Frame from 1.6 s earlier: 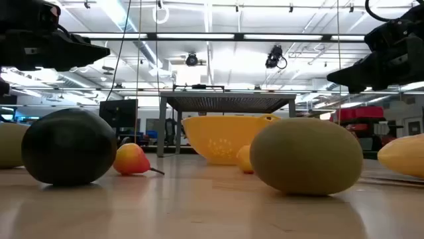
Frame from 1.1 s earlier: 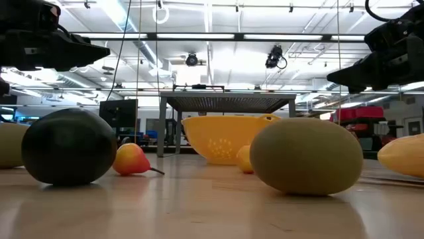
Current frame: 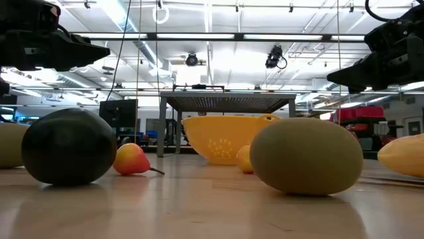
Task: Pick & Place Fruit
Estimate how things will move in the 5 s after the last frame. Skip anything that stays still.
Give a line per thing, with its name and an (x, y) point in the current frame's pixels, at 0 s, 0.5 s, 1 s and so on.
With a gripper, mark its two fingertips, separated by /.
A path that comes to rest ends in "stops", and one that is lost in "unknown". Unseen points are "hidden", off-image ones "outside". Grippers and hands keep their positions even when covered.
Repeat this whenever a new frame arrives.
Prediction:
robot's right gripper: (328, 79)/(327, 79) (328, 79)/(327, 79) (328, 79)/(327, 79) (328, 79)/(327, 79) (328, 79)/(327, 79) (327, 79)/(327, 79) (326, 71)/(325, 71) (325, 54)/(325, 55) (325, 45)/(325, 46) (325, 29)/(325, 29) (327, 16)/(327, 17)

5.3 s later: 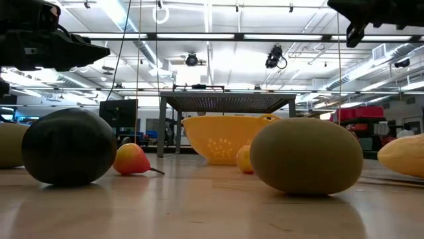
robot's right gripper: (326, 3)/(326, 3) outside outside (302, 15)/(302, 15) (306, 41)/(306, 42) (308, 61)/(308, 62) (318, 80)/(318, 80) (315, 90)/(315, 90) (309, 99)/(309, 99) (303, 100)/(306, 104) (293, 97)/(302, 112)

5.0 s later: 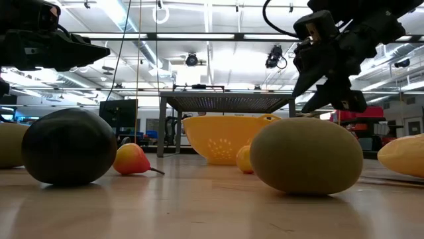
robot's right gripper: (293, 97)/(302, 112) (283, 107)/(293, 123) (282, 115)/(291, 132) (284, 113)/(291, 132) (279, 109)/(286, 128) (277, 110)/(284, 128) (274, 109)/(280, 128) (271, 112)/(277, 131) (272, 109)/(278, 129) (274, 114)/(278, 130) (272, 114)/(276, 127)

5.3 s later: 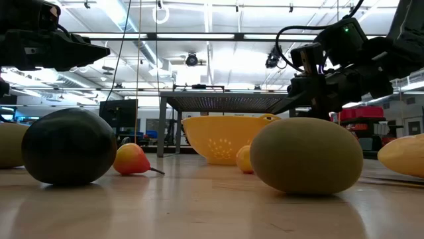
yellow colander: (230, 137) (229, 137) (229, 137) (227, 137) (224, 137) (223, 137) (222, 136) (223, 135) (223, 134) (222, 128) (214, 102)
robot's right gripper: (272, 115)/(276, 127) (273, 117)/(275, 125) (273, 117)/(276, 125) (272, 115)/(274, 120) (273, 116)/(273, 119) (266, 99)/(266, 102) (269, 110)/(270, 113) (270, 114)/(270, 115) (265, 102)/(265, 103) (265, 101)/(265, 101) (261, 89)/(261, 90)

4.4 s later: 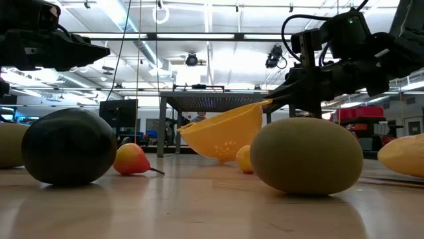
yellow colander: (224, 133) (216, 107) (208, 82) (205, 62) (225, 61) (231, 74) (233, 75) (237, 71) (242, 73) (243, 77) (244, 78)
robot's right gripper: (265, 100)/(265, 101) (262, 92)/(262, 93) (255, 70)/(255, 70) (243, 36)/(243, 36) (249, 45)/(249, 45) (251, 57)/(251, 57) (252, 59)/(252, 59) (253, 48)/(253, 49) (257, 52)/(257, 53) (257, 58)/(257, 58) (257, 60)/(257, 60)

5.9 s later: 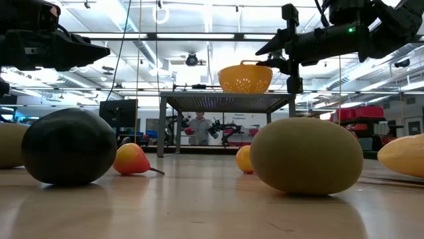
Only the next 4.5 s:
robot's right gripper: (255, 54)/(256, 63) (256, 51)/(257, 64) (254, 53)/(256, 67) (266, 49)/(268, 60) (270, 58)/(272, 68) (269, 59)/(273, 71) (282, 57)/(284, 66) (284, 68)/(284, 69) (276, 74)/(276, 74) (269, 78)/(269, 78)

